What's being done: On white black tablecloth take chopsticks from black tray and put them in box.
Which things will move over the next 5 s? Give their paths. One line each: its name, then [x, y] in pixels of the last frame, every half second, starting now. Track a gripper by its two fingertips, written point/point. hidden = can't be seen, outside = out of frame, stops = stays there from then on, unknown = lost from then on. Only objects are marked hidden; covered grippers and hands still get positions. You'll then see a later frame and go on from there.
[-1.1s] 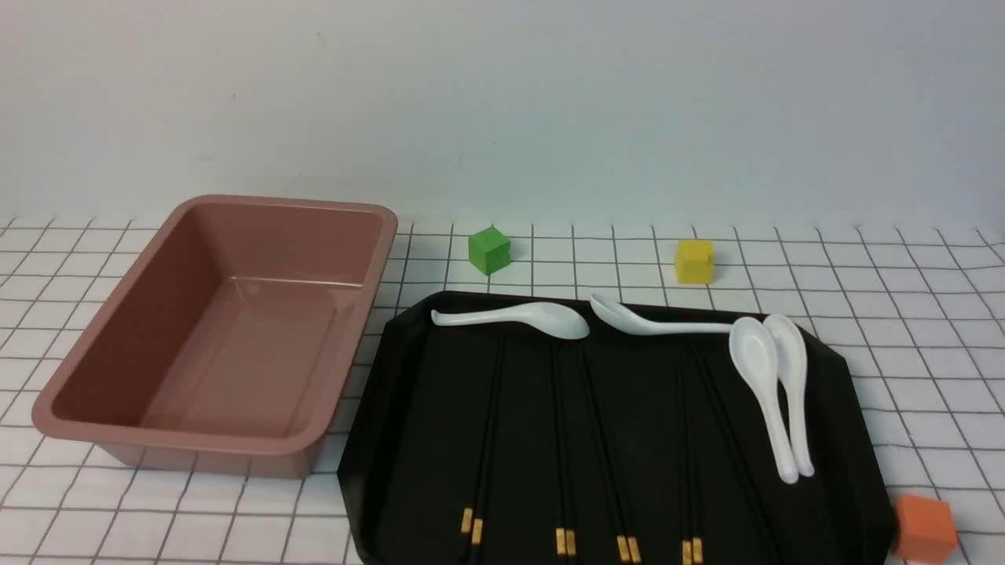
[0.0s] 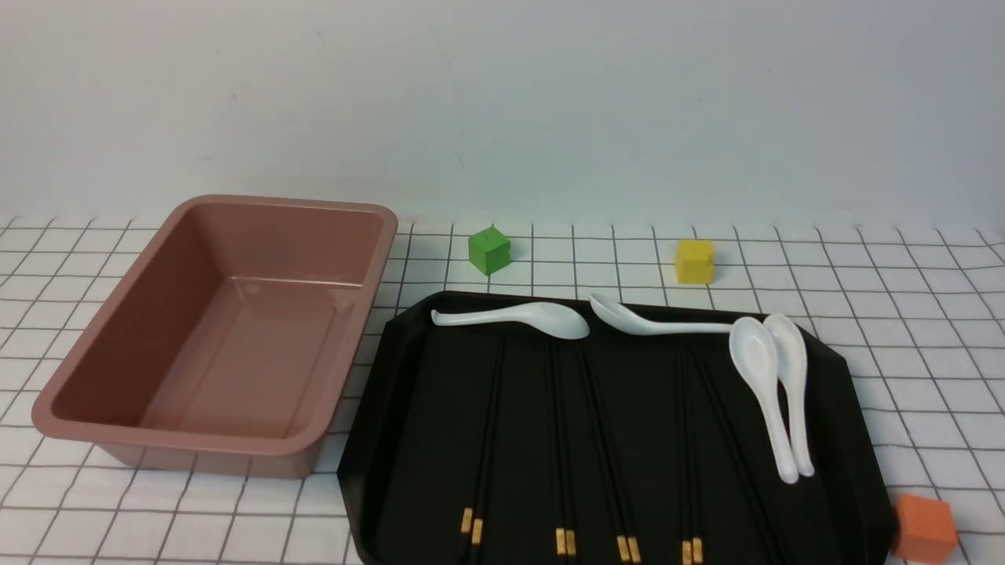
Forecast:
black chopstick with gold band: [482, 439] [482, 439] [482, 439] [482, 439] [482, 439] [482, 439] [481, 428] [478, 371] [264, 278] [231, 304] [257, 363]
black chopstick with gold band: [488, 447] [488, 447] [488, 447] [488, 447] [488, 447] [488, 447] [488, 436] [487, 379] [273, 284] [251, 308] [289, 364]
robot's left gripper: outside outside outside/[63, 537] [155, 456]/[155, 456] outside [458, 478]/[496, 479] [465, 500]/[504, 504] [474, 481]/[492, 482] [212, 306]/[232, 302] [239, 404]/[268, 401] [164, 310]/[164, 310]

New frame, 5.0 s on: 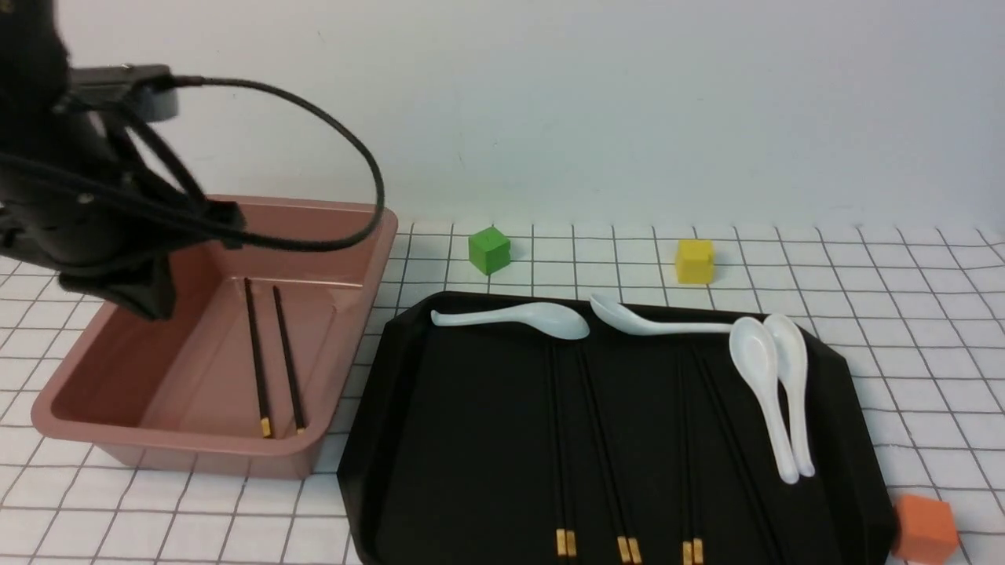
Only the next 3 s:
robot's left gripper: [164, 310]/[164, 310] outside outside [8, 519]/[8, 519] outside stops

